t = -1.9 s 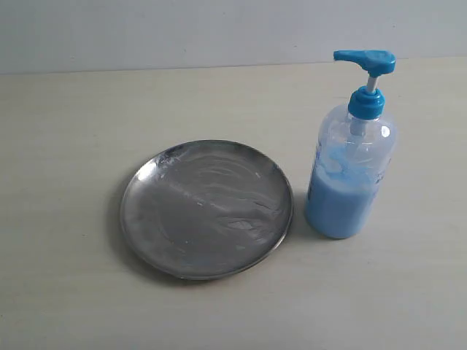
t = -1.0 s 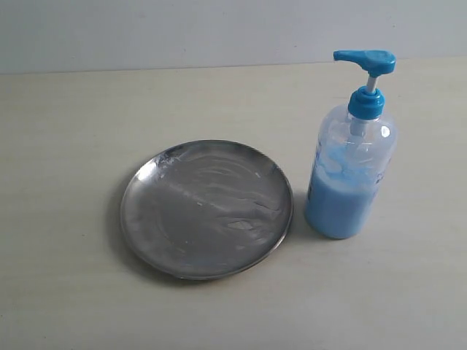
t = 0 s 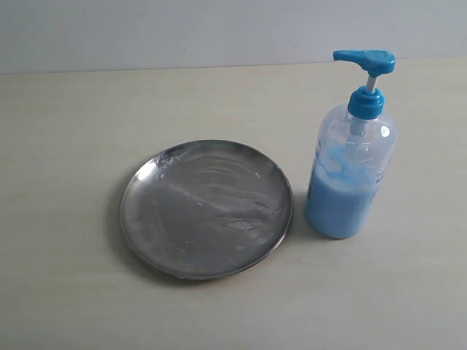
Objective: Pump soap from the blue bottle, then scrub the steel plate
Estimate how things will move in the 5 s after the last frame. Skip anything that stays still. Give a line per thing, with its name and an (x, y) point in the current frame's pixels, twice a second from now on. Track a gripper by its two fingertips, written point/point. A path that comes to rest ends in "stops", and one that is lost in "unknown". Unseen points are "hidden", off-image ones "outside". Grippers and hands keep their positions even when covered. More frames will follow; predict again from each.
robot's right gripper: outside outside outside outside outside outside outside (461, 120)/(461, 120) (439, 165)/(440, 165) (438, 178)/(439, 178) (401, 180)/(401, 180)

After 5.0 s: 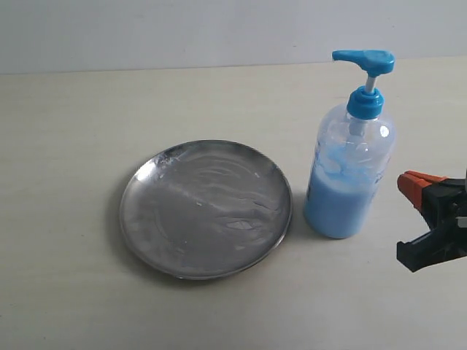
blue soap pump bottle: (350, 157) (350, 157) (350, 157) (350, 157) (348, 151) (345, 145) (342, 139) (323, 136) (317, 133) (325, 125) (331, 122)
robot's right gripper: (401, 180)/(401, 180) (391, 183)/(408, 178) (351, 201)/(419, 175) (341, 180)/(406, 158) (322, 172)/(381, 155) (317, 160)/(374, 143) (308, 158)/(353, 133) (288, 170)/(324, 131) (290, 165)/(323, 126) (298, 153)/(336, 120) (301, 160)/(345, 118)

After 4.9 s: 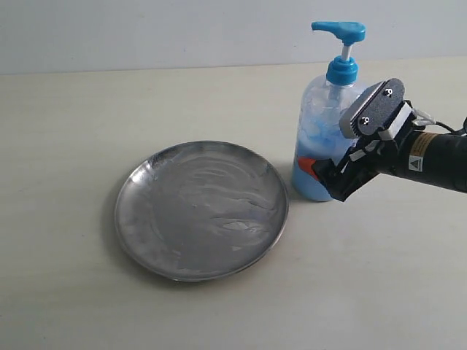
blue soap pump bottle: (331, 122) (332, 121) (333, 120) (333, 120) (333, 119) (332, 117) (330, 116) (312, 118) (293, 120) (302, 126) (301, 132)
robot's right gripper: (300, 163)/(342, 118) (297, 155)/(344, 127) (310, 160)/(365, 145) (300, 156)/(366, 139) (289, 136)/(364, 127) (296, 123)/(370, 119) (301, 120)/(361, 112) (272, 126)/(326, 101) (264, 139)/(312, 104) (272, 143)/(322, 107) (273, 151)/(324, 115)

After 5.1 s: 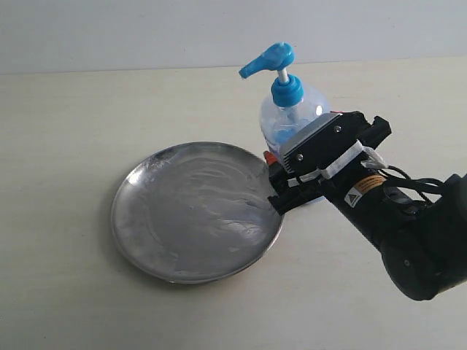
robot's left gripper: outside outside outside outside outside outside outside (24, 141)/(25, 141) (49, 123)/(50, 123) (96, 70)/(96, 70) (136, 29)/(137, 29)

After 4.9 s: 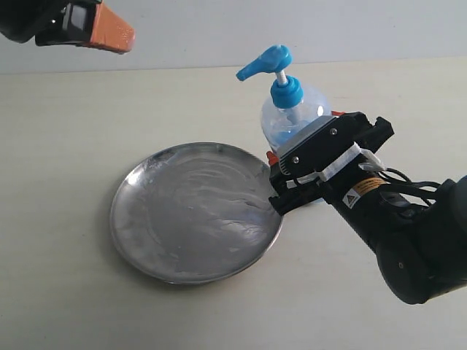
robot's left gripper: (129, 40)/(130, 40) outside (252, 28)/(253, 28) (269, 35)/(270, 35) (280, 43)/(281, 43) (283, 45)/(283, 45) (287, 56)/(287, 56) (290, 72)/(290, 72) (293, 71)/(294, 71) outside outside

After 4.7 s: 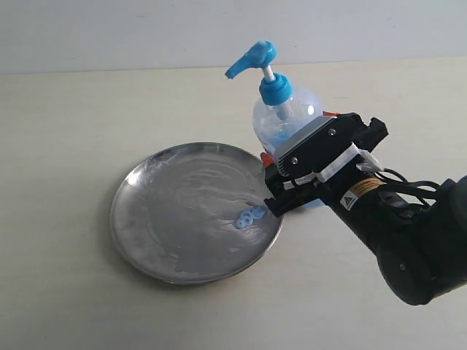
blue soap pump bottle: (293, 133) (310, 131) (328, 129) (338, 129) (344, 130) stops
robot's left gripper: outside outside outside (71, 31)/(72, 32) (71, 55)/(72, 55) (71, 50)/(71, 51) (71, 51)/(72, 51) (77, 64)/(78, 64) (78, 72)/(79, 73) (112, 127)/(113, 127) (183, 214)/(184, 214)
robot's right gripper: (263, 156)/(314, 118) (271, 150)/(325, 119) (293, 140)/(353, 124) (305, 136)/(368, 129) (306, 136)/(369, 128) (302, 118)/(377, 111) (304, 111)/(383, 105) (290, 186)/(362, 175) (305, 296)/(310, 291) (385, 202)/(386, 201) (438, 147)/(438, 147)

